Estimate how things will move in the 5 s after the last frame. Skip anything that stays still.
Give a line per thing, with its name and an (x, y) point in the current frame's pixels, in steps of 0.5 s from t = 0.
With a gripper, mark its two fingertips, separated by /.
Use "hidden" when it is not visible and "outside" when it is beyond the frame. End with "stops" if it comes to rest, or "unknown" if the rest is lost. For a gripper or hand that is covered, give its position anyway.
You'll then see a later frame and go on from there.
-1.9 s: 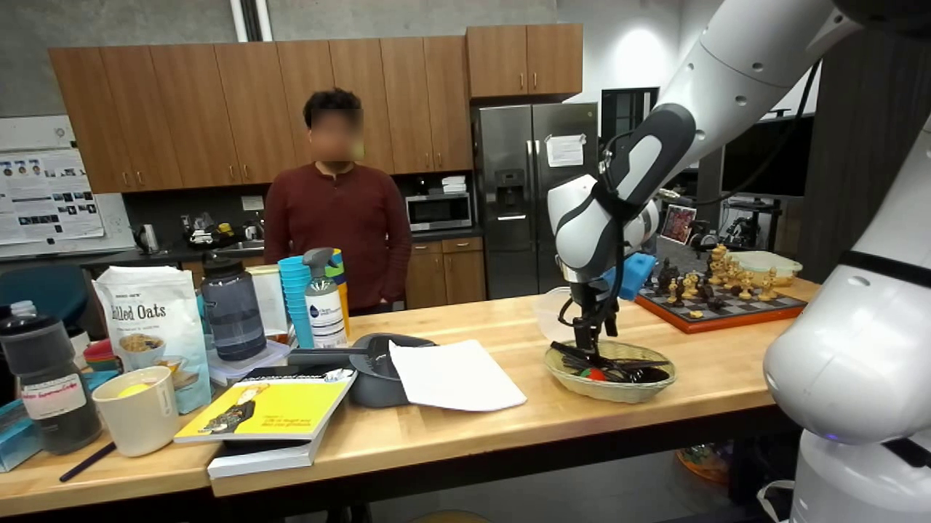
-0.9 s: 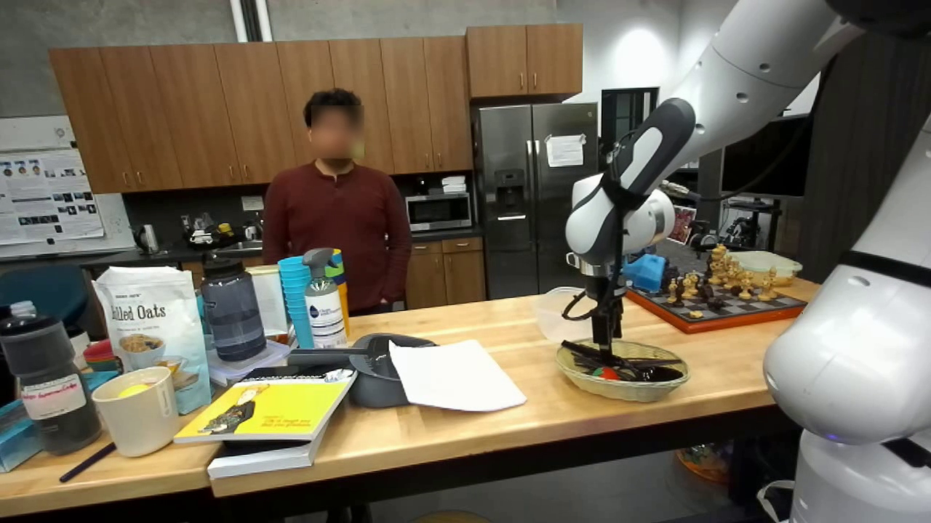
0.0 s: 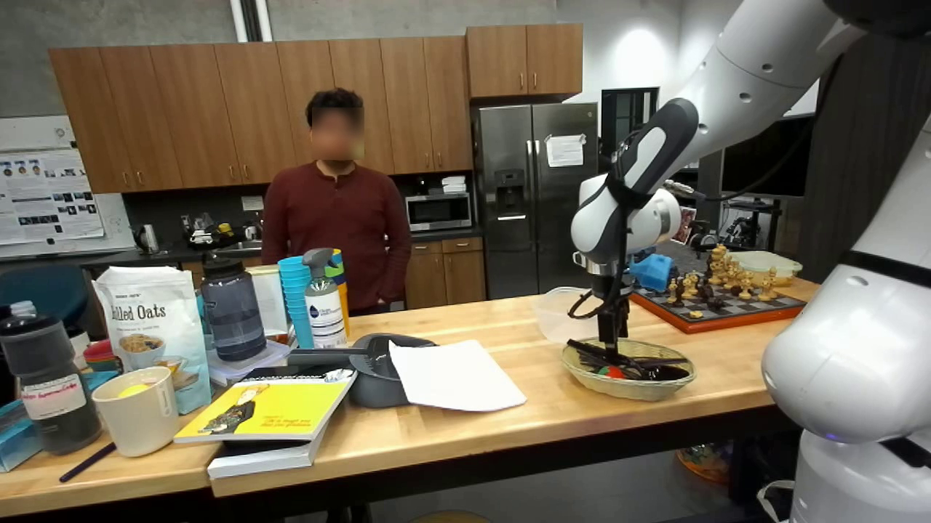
gripper: (622, 338)/(614, 358) (627, 335)/(618, 355) (629, 331)/(619, 351) (630, 330)/(619, 349) (631, 330)/(620, 348) (635, 332)/(622, 347) (638, 332)/(625, 346) (641, 331)/(627, 344) (641, 335)/(627, 346) (645, 338)/(631, 347) (651, 339)/(638, 349)

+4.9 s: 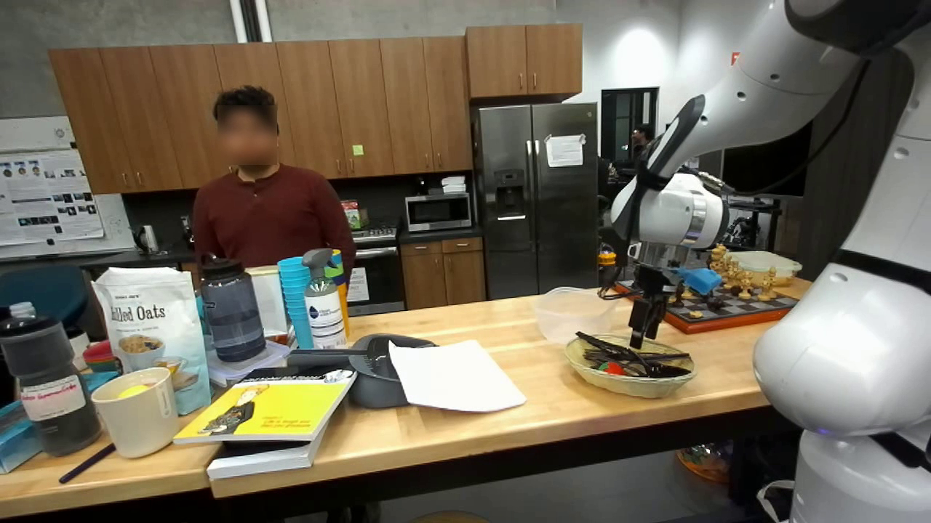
gripper: (649, 339)/(636, 348) (652, 342)/(641, 351) (645, 348)/(642, 350) (639, 344)/(638, 345) (639, 343)/(637, 345) (638, 343)/(637, 345) (636, 343)/(634, 345) (631, 343)/(629, 344) (632, 342)/(631, 344) (641, 327)/(639, 329) (640, 316)/(638, 318)

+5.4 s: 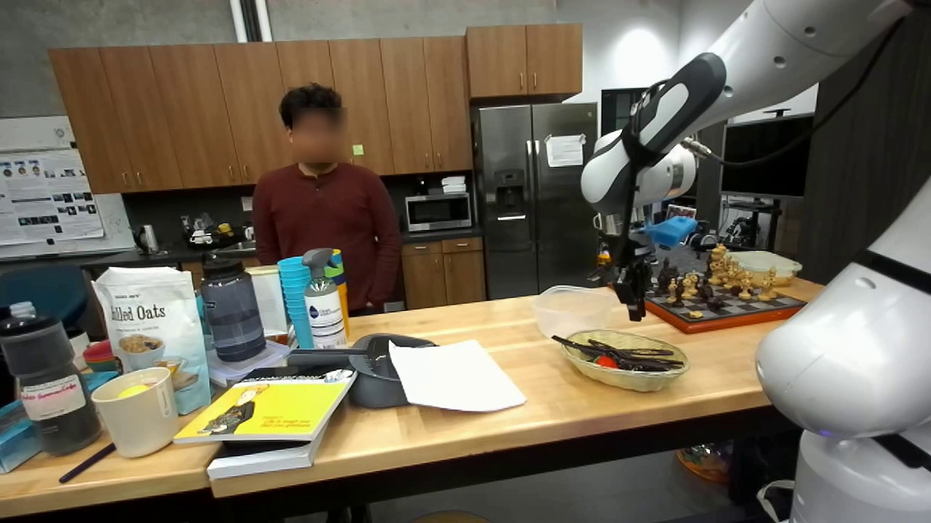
woven basket with utensils: (624, 359) (624, 359) (624, 359) (624, 359) (624, 359) (624, 359) (629, 358) (639, 357) stops
gripper: (640, 317)/(637, 321) (632, 327)/(621, 344) (613, 309)/(600, 334) (597, 315)/(586, 342) (575, 362)/(566, 391) (574, 371)/(562, 398) (573, 368)/(561, 394) (583, 356)/(572, 383) (586, 348)/(574, 375) (585, 328)/(569, 354) (609, 317)/(581, 338)

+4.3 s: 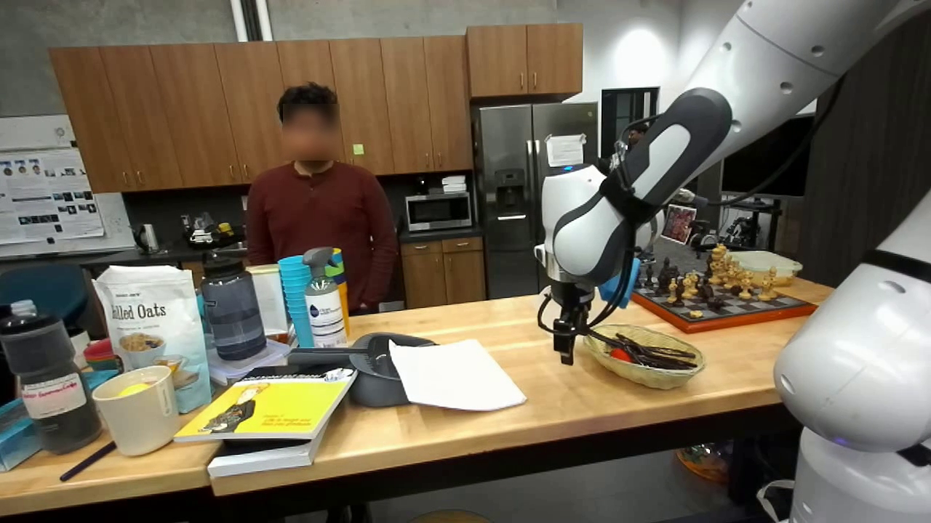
gripper: (580, 336)/(568, 364) (603, 318)/(577, 341) (616, 316)/(585, 337) (614, 323)/(583, 344) (613, 344)/(583, 368) (614, 346)/(584, 370) (610, 345)/(581, 369) (602, 346)/(574, 372) (604, 346)/(576, 372) (613, 347)/(584, 371) (613, 348)/(584, 371)

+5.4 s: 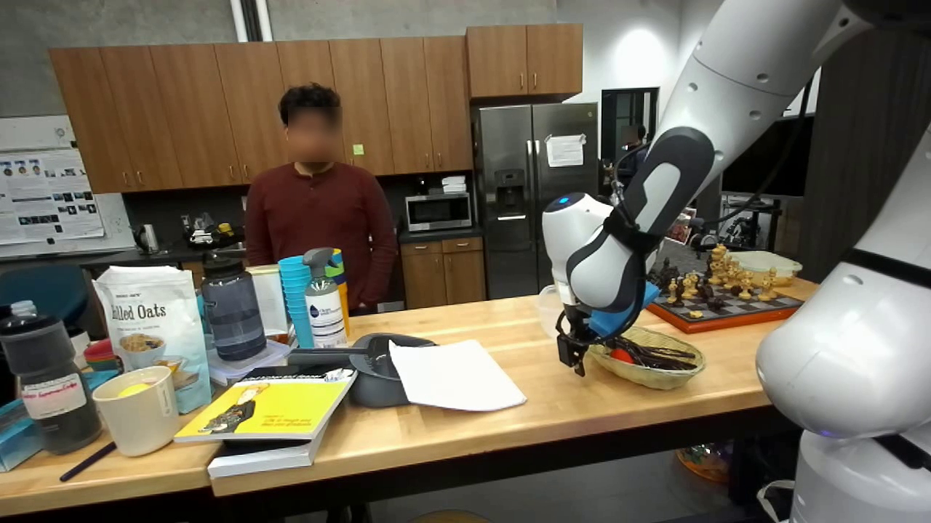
woven basket with utensils: (644, 357) (644, 357) (639, 353) (633, 349) (633, 350) (635, 349) (639, 347) (635, 338) (653, 314) (657, 290) (619, 276)
gripper: (609, 349)/(582, 373) (606, 353)/(579, 378) (602, 359)/(580, 380) (591, 364)/(583, 372) (590, 361)/(588, 363) (591, 358)/(589, 360) (595, 351)/(593, 354) (588, 339)/(585, 342) (601, 326)/(599, 329) (623, 317)/(623, 320) (599, 304)/(600, 308)

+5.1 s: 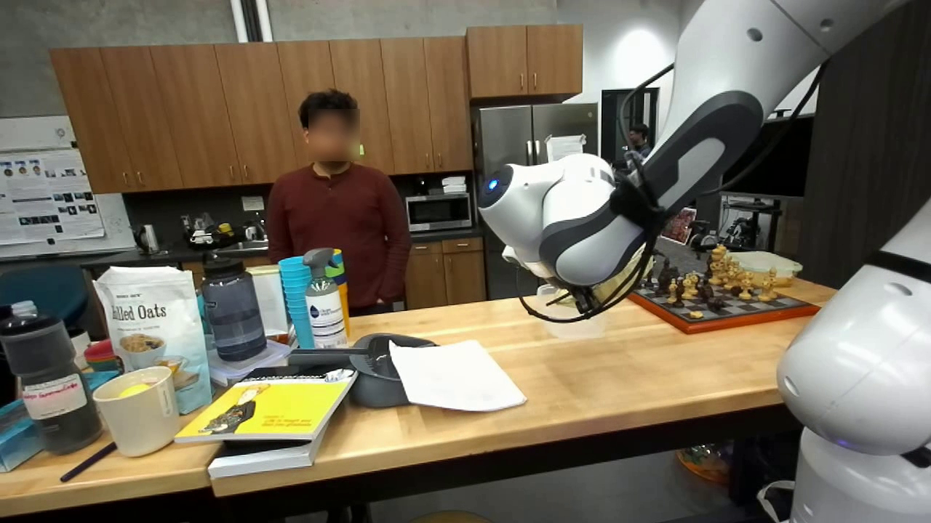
woven basket with utensils: (607, 273) (597, 270) (587, 267) (577, 265) (577, 273) (576, 282) (577, 288) (578, 288) (581, 287) stops
clear plastic container: (575, 309) (575, 309) (575, 309) (575, 309) (575, 309) (575, 309) (574, 309) (565, 310) (555, 312) stops
gripper: (594, 302)/(596, 306) (581, 296)/(583, 299) (570, 284)/(572, 286) (568, 287)/(569, 290) (573, 297)/(575, 299) (572, 301)/(573, 303) (570, 305)/(571, 307) (570, 304)/(571, 306) (573, 302)/(574, 304) (575, 303)/(577, 305) (579, 310)/(580, 313)

